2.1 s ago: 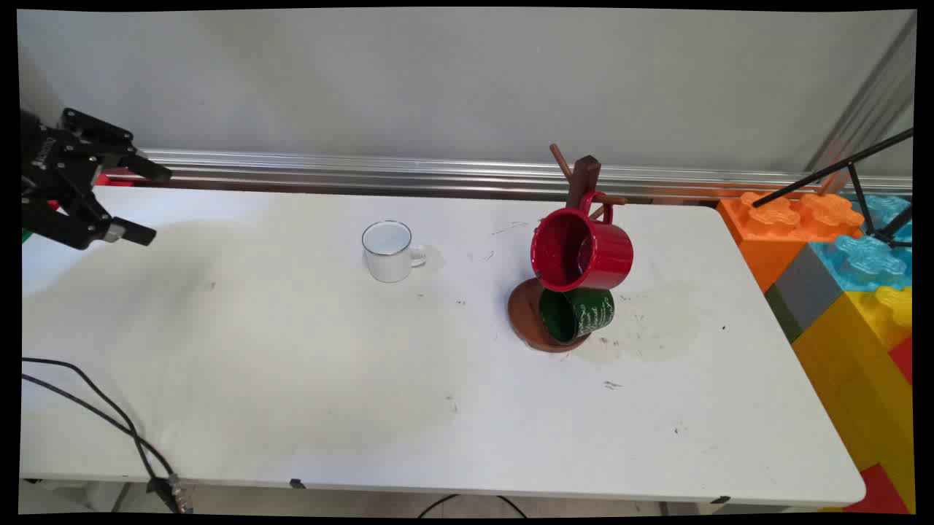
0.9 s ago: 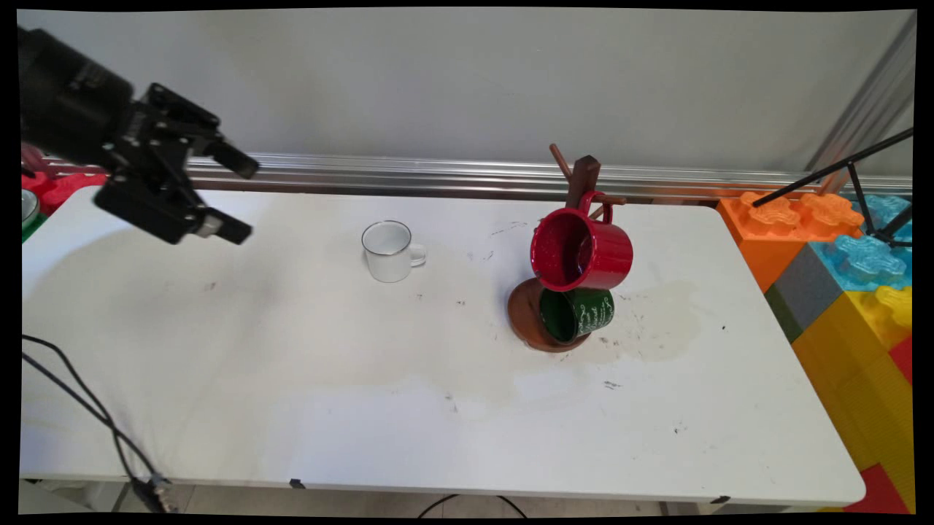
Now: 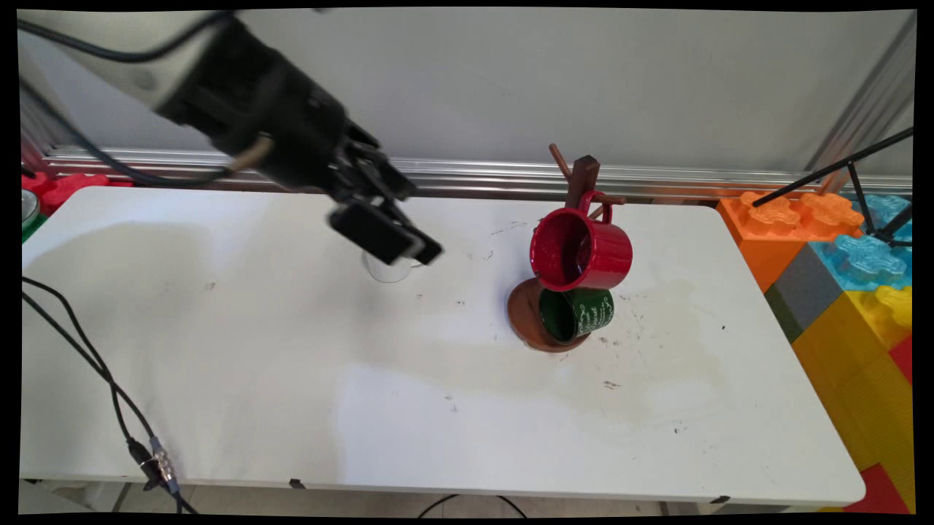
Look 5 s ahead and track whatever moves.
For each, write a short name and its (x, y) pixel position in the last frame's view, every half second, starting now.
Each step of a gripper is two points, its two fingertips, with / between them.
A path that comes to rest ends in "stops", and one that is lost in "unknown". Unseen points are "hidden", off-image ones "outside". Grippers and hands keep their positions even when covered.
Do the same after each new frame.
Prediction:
red mug: (582, 248) (582, 248) (582, 248) (582, 248) (582, 248) (582, 248) (582, 248) (583, 247) (585, 246) (591, 239) (601, 237)
gripper: (413, 191)/(438, 254) (491, 216)/(525, 276) (541, 239)/(572, 295) (557, 249)/(586, 303) (568, 254)/(596, 308) (576, 257)/(604, 310) (583, 256)/(610, 308) (593, 258)/(615, 301) (598, 266)/(609, 285) (603, 264)/(607, 272) (612, 264)/(617, 271)

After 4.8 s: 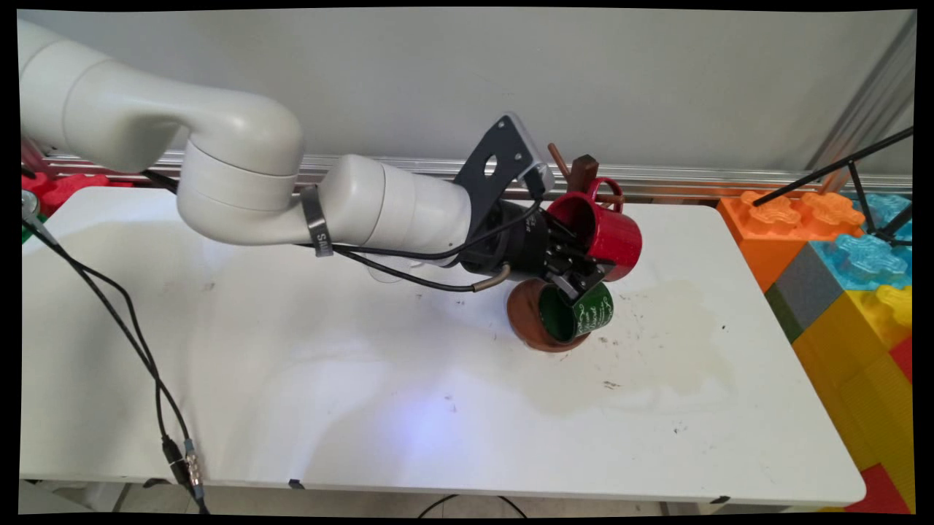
red mug: (595, 235) (609, 240) (641, 258) (539, 217) (457, 216) (444, 236) (431, 239) (413, 252) (392, 269) (372, 286) (378, 296)
gripper: (606, 260)/(610, 267) (622, 271)/(626, 278) (652, 298)/(657, 306) (544, 251)/(549, 260) (460, 245)/(464, 252) (446, 266)/(449, 273) (427, 269)/(429, 276) (405, 280)/(406, 287) (383, 294)/(382, 301) (361, 308)/(358, 316) (367, 316)/(364, 323)

